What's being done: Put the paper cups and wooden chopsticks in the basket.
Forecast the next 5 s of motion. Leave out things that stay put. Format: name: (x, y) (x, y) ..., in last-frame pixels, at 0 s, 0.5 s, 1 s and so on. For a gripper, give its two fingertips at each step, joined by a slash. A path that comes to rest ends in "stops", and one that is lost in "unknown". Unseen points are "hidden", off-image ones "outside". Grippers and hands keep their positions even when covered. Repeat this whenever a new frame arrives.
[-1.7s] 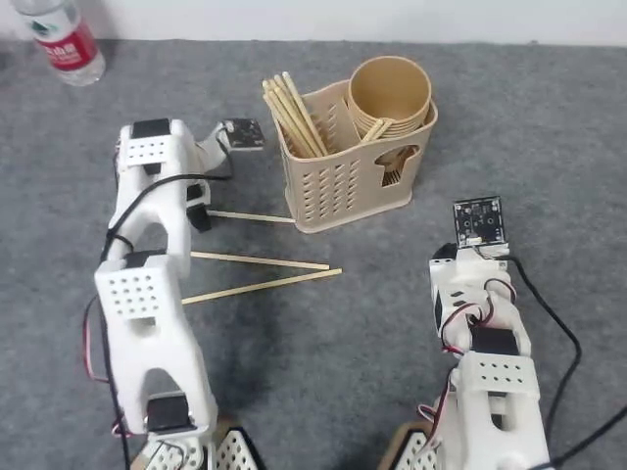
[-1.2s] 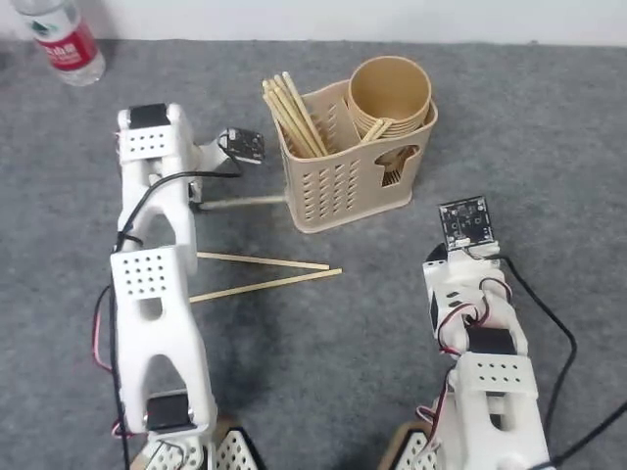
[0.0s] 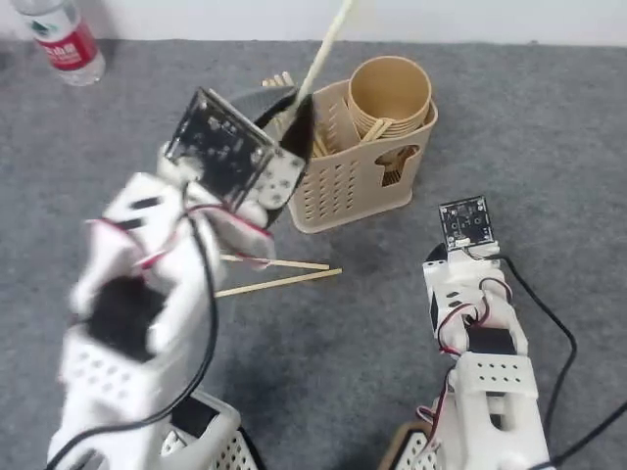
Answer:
wooden chopstick: (309, 83) (311, 72) (314, 60) (318, 55) (323, 73) (316, 78) (337, 141) (373, 183) (379, 195) (368, 204) (352, 144)
left gripper: (299, 89)/(311, 94) (303, 72)/(314, 75) (307, 55)/(317, 56) (311, 47)/(320, 46) (316, 74)/(324, 75) (307, 79)/(317, 80) (321, 154)/(332, 157) (350, 203)/(360, 208) (362, 216)/(373, 221) (365, 225)/(376, 229) (348, 152)/(360, 154)
right gripper: (441, 245)/(457, 242) (441, 245)/(457, 242) (441, 245)/(457, 242) (441, 245)/(457, 242) (441, 245)/(457, 242) (441, 245)/(457, 242) (435, 213)/(452, 210) (402, 181)/(421, 177) (385, 169)/(404, 164) (386, 161)/(406, 158) (407, 184)/(426, 181)

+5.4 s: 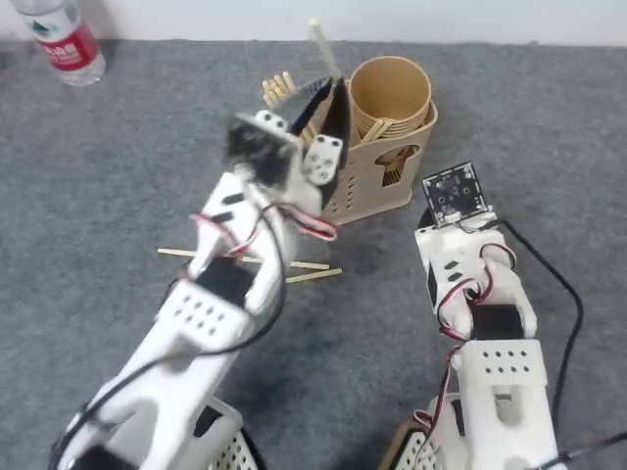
wooden chopstick: (338, 82) (324, 119) (339, 160) (339, 160) (340, 159) (341, 159) stops
wooden chopstick: (243, 258) (243, 258) (243, 258) (243, 258) (243, 258) (242, 257) (243, 257) (247, 260) (168, 208) (201, 211) (295, 102)
left gripper: (331, 78)/(343, 78) (317, 104)/(342, 106) (244, 121)/(280, 128) (229, 199)/(239, 219) (218, 246)/(214, 271) (216, 251)/(214, 263) (219, 249)/(218, 273) (216, 256)/(216, 265) (170, 203)/(170, 213) (196, 206)/(196, 216) (292, 78)/(300, 83)
right gripper: (428, 209)/(445, 205) (428, 208)/(445, 204) (426, 217)/(443, 212) (417, 227)/(433, 222) (411, 233)/(427, 227) stops

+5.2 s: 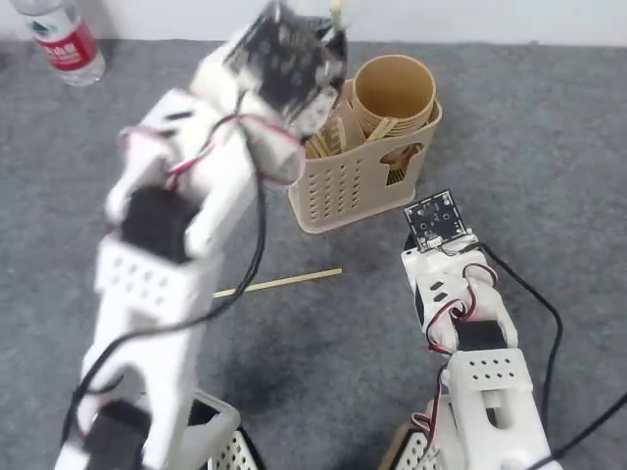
wooden chopstick: (345, 159) (345, 159) (357, 156) stops
wooden chopstick: (333, 59) (331, 86) (333, 127) (333, 134) stops
wooden chopstick: (252, 288) (252, 288) (252, 288) (252, 288) (252, 288) (252, 288) (252, 288) (251, 287) (250, 253) (295, 74) (316, 78)
left gripper: (330, 26)/(342, 29) (321, 86)/(331, 91) (303, 125)/(337, 138) (234, 165)/(276, 181) (221, 204)/(251, 225) (224, 243)/(239, 268) (228, 276)/(230, 302) (233, 285)/(235, 300) (225, 249)/(230, 260) (291, 75)/(305, 74) (312, 80)/(325, 77)

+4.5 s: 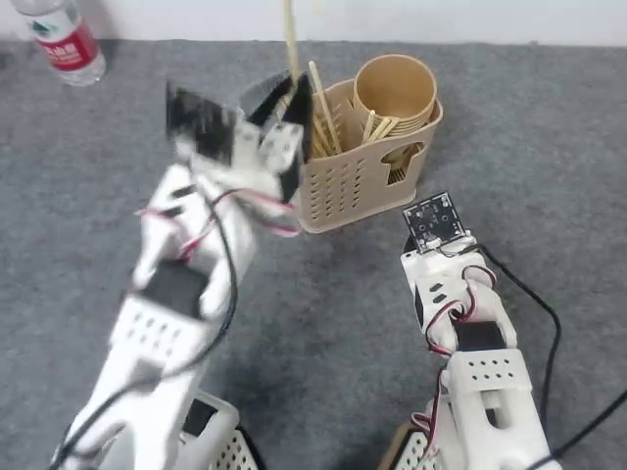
wooden chopstick: (361, 156) (361, 156) (361, 155) (362, 155) (362, 157) (363, 160) (357, 162) (322, 167) (312, 173) stops
wooden chopstick: (333, 134) (333, 134) (335, 134) (336, 133) (337, 134) (337, 137) (333, 135) (305, 136) stops
wooden chopstick: (295, 74) (316, 78) (317, 119) (315, 139) (316, 140) (318, 143) (313, 141) (284, 138) stops
beige plastic basket: (360, 156) (360, 156) (360, 156) (360, 156) (360, 156) (360, 158) (357, 159) (326, 163) (320, 166) stops
stack of brown paper cups: (392, 110) (392, 110) (392, 110) (392, 110) (393, 112) (395, 115) (393, 117) (363, 127) (358, 134) stops
left gripper: (291, 75)/(305, 74) (312, 80)/(325, 77) (275, 121)/(308, 118) (208, 183)/(240, 173) (183, 215)/(208, 202) (185, 217)/(210, 205) (186, 217)/(211, 207) (186, 217)/(211, 207) (186, 217)/(211, 207) (184, 213)/(210, 203) (182, 208)/(209, 199)
right gripper: (410, 235)/(426, 229) (409, 242)/(424, 236) (433, 220)/(452, 216) (469, 164)/(500, 162) (465, 131)/(498, 130) (436, 120)/(464, 121) (419, 116)/(438, 117) (393, 130)/(408, 132) (390, 132)/(405, 135) (435, 130)/(457, 131) (490, 127)/(521, 125)

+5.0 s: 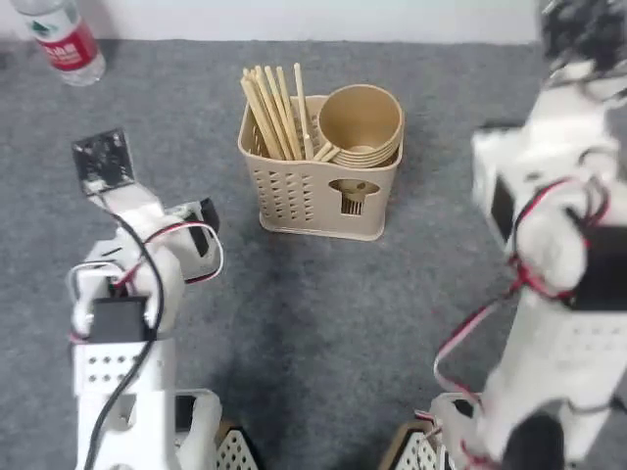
left gripper: (182, 208)/(209, 199) (180, 259)/(204, 254) (183, 303)/(205, 302) (193, 311)/(214, 312) stops
right gripper: (490, 127)/(521, 125) (465, 212)/(491, 211) (442, 288)/(463, 288) (444, 315)/(462, 315) (452, 327)/(469, 329) (442, 325)/(459, 325) stops

